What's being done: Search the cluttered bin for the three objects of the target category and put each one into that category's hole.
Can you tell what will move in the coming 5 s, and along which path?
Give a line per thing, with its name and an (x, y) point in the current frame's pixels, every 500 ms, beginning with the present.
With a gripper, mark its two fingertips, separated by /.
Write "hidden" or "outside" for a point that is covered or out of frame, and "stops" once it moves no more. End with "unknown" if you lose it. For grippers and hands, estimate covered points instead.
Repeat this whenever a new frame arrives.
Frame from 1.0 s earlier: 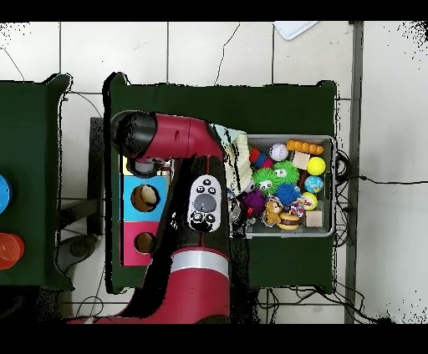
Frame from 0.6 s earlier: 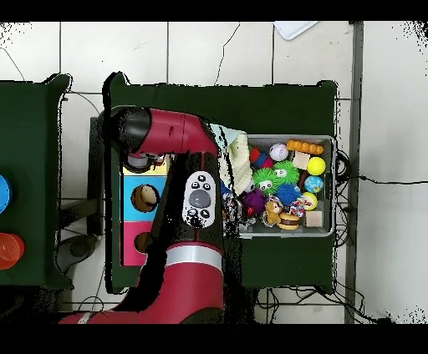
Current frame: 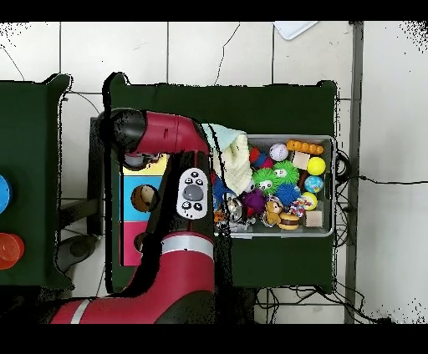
gripper: (146, 158)/(146, 158) (149, 155)/(149, 155) (146, 159)/(146, 159) (135, 150)/(135, 150) (155, 119)/(155, 119) (228, 119)/(228, 119) (266, 130)/(281, 132) (271, 148)/(286, 150) (284, 169)/(298, 171) (296, 188)/(309, 190) (285, 196)/(298, 197)

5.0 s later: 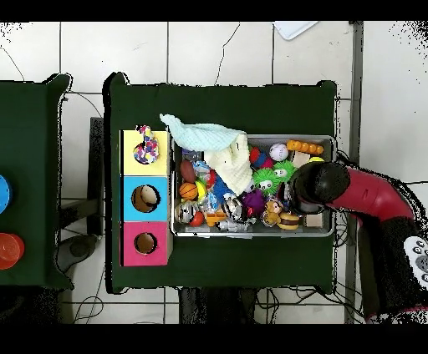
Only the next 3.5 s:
gripper: (283, 197)/(296, 198) (282, 206)/(295, 205) (283, 210)/(296, 209) (286, 204)/(299, 203) (293, 196)/(306, 193) (282, 193)/(295, 191) (278, 197)/(290, 194) (283, 194)/(295, 190)

